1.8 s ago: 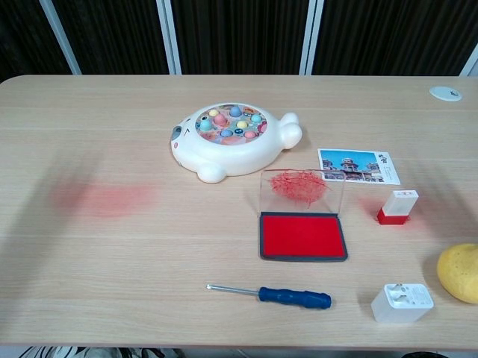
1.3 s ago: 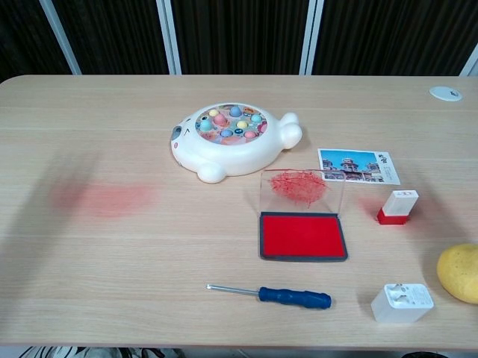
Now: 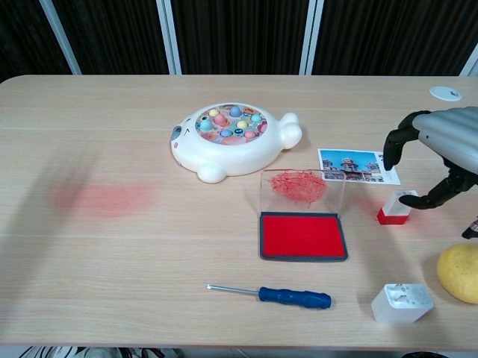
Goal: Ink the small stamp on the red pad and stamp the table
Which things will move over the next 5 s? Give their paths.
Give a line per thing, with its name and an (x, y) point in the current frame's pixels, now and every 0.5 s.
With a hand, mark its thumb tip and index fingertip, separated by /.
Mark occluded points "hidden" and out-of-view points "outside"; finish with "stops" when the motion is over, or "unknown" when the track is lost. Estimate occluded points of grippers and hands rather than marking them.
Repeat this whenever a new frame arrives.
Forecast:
small white and red stamp: (397, 207) (397, 207) (397, 207) (397, 207) (398, 208) (396, 205) (393, 190) (357, 191) (309, 207) (299, 222) (298, 225)
right robot hand: (400, 199)/(388, 169) (394, 205)/(383, 185) (398, 210)/(388, 191) (397, 214)/(387, 195) (397, 214)/(390, 198) (395, 210)/(391, 195) (391, 195)/(387, 180) (356, 197)/(350, 180) (308, 213)/(301, 195) (295, 227)/(291, 211) (294, 232)/(290, 215)

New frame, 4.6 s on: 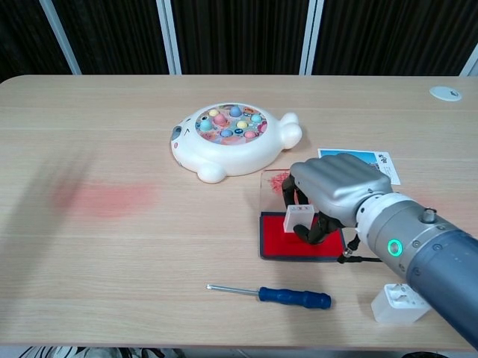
small white and red stamp: (299, 223) (298, 226) (292, 222) (287, 220) (285, 225) (287, 222) (312, 206) (373, 182) (399, 196) (394, 199) (391, 202)
right robot hand: (294, 228)/(291, 212) (294, 233)/(290, 216) (289, 229)/(284, 211) (284, 226)/(280, 208) (282, 232)/(278, 213) (283, 230)/(279, 211) (309, 212)/(304, 194) (371, 189)/(367, 171) (397, 201)/(393, 186) (393, 204)/(390, 189) (389, 206)/(388, 191)

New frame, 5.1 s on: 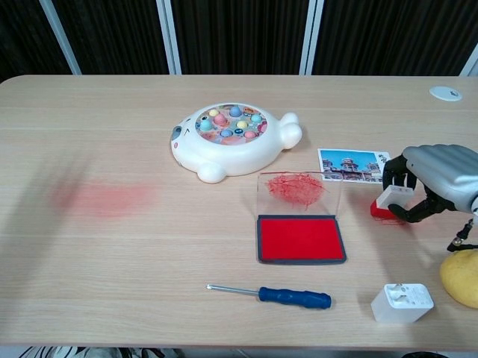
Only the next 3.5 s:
right robot hand: (389, 207)/(388, 192) (391, 211)/(389, 196) (390, 209)/(388, 194) (390, 211)/(389, 196) (390, 213)/(386, 191) (393, 221)/(368, 159) (399, 196)/(370, 110) outside

